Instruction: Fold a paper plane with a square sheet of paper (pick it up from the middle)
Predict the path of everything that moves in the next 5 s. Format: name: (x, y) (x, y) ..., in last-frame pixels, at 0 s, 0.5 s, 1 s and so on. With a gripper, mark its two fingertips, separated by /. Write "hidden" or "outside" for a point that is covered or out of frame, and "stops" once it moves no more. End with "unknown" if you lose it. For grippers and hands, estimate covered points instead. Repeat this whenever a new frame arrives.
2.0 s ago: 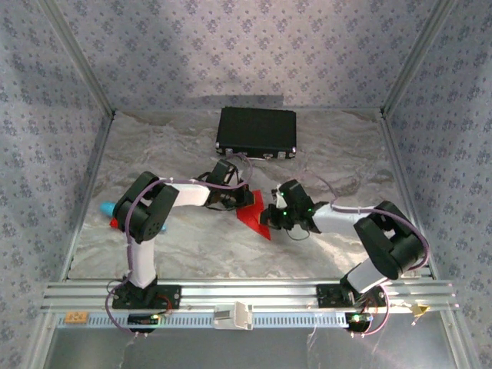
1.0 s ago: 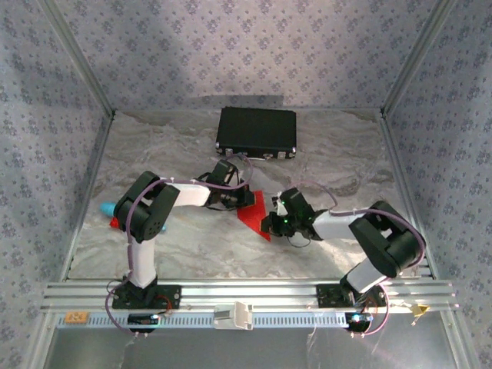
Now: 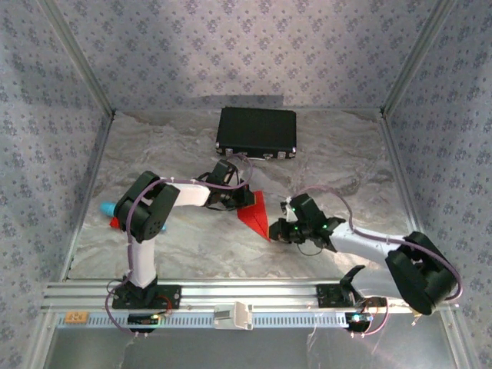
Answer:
robot's left gripper: (254, 203)/(254, 203) (254, 203)/(254, 203) (253, 203)/(255, 202) (260, 212)/(261, 212) (253, 205)/(253, 205) (246, 194)/(246, 193) (240, 189)/(242, 188) (243, 186)/(245, 185) (260, 208)/(261, 208) stops

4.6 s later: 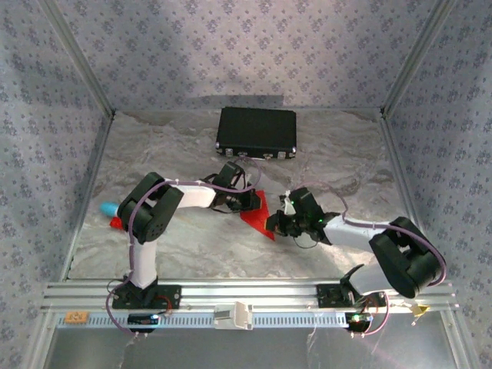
red folded paper: (256, 212) (256, 212) (256, 212) (255, 211) (255, 211) (255, 211) (255, 211) (254, 211) (255, 209) (262, 202) (268, 196)
robot's left gripper: (259, 207)/(260, 207) (259, 207)/(260, 207) (258, 206)/(258, 205) (258, 205)/(258, 205) (258, 205)/(258, 205) (258, 205)/(258, 205) (258, 205)/(258, 205) (257, 205)/(257, 205) (254, 206)/(258, 203) (246, 192)/(253, 189) (238, 192)/(245, 190)
robot's right gripper: (265, 226)/(265, 226) (269, 236)/(269, 236) (272, 232)/(273, 232) (272, 233)/(276, 236) (274, 236)/(279, 239) (270, 233)/(275, 236) (268, 225)/(272, 229) (268, 224)/(271, 226) (270, 226)/(270, 226) (278, 218)/(278, 218) (283, 219)/(283, 219)

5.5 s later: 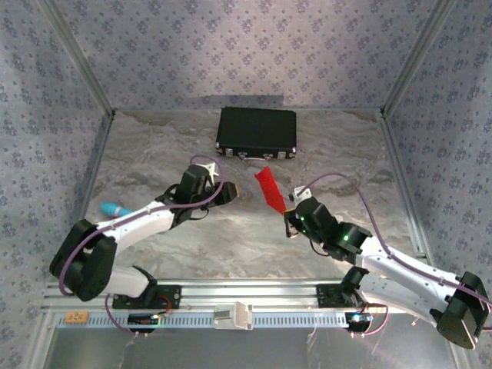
red folded paper: (270, 189) (291, 181) (287, 204) (268, 213) stops
robot's left gripper: (228, 192)/(236, 190) (209, 193)/(223, 188) (187, 194)/(204, 187) (186, 193)/(202, 185) (201, 196)/(213, 189) (208, 192)/(221, 186) (215, 198)/(228, 192) (243, 196)/(248, 194) (265, 201)/(268, 200) (263, 208)/(264, 207) (262, 209)/(263, 208)
robot's right gripper: (287, 213)/(287, 212) (303, 208)/(304, 208) (293, 218)/(293, 218) (259, 229)/(270, 224) (267, 223)/(270, 223) (265, 222)/(266, 223) (260, 221)/(261, 223) (276, 208)/(278, 210) (284, 215)/(287, 217) (284, 220)/(288, 223) (279, 216)/(284, 220)

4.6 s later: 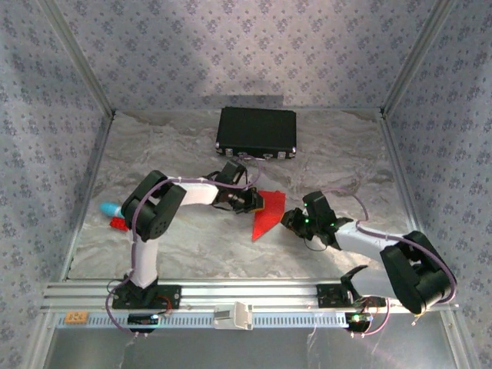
robot's left gripper: (262, 209)/(263, 208) (262, 209)/(263, 208) (262, 208)/(263, 208) (262, 209)/(263, 208) (262, 208)/(263, 208) (261, 208)/(263, 207) (257, 203)/(264, 202) (262, 220)/(272, 225) (259, 220)/(267, 227) (258, 220)/(264, 225) (259, 220)/(264, 224)
robot's right gripper: (283, 221)/(288, 224) (278, 215)/(283, 220) (277, 211)/(281, 216) (276, 207)/(279, 211) (275, 206)/(278, 210) (277, 207)/(277, 207) (281, 204)/(282, 204) stops

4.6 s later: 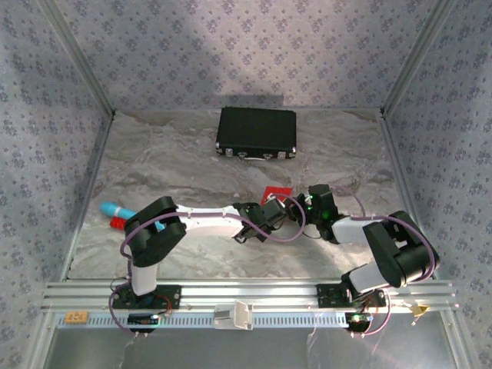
robot's right gripper: (281, 205)/(281, 205) (281, 205)/(281, 205) (283, 202)/(285, 206) (294, 202)/(299, 208) (296, 206)/(301, 212) (281, 199)/(289, 208) (280, 205)/(281, 207) (280, 204)/(280, 204) (280, 204)/(280, 204) (280, 203)/(280, 203) (283, 200)/(285, 204)

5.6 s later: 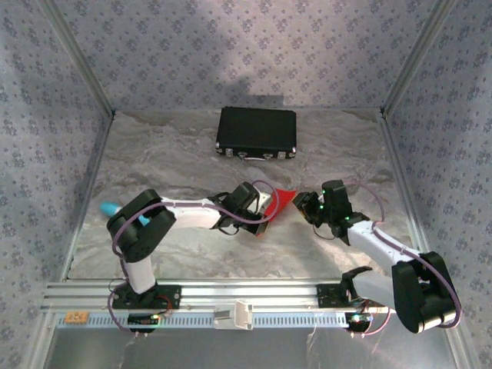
robot's left gripper: (266, 226)/(266, 226) (270, 229)/(270, 229) (273, 227)/(273, 227) (275, 225)/(275, 225) (275, 224)/(275, 224) (274, 223)/(274, 223) (273, 223)/(273, 223) (272, 223)/(275, 221) (272, 224)/(272, 223) (267, 225)/(268, 224) (264, 227)/(266, 226)
robot's right gripper: (294, 201)/(298, 207) (289, 203)/(291, 206) (284, 210)/(284, 211) (281, 205)/(282, 206) (279, 202)/(279, 202) stops

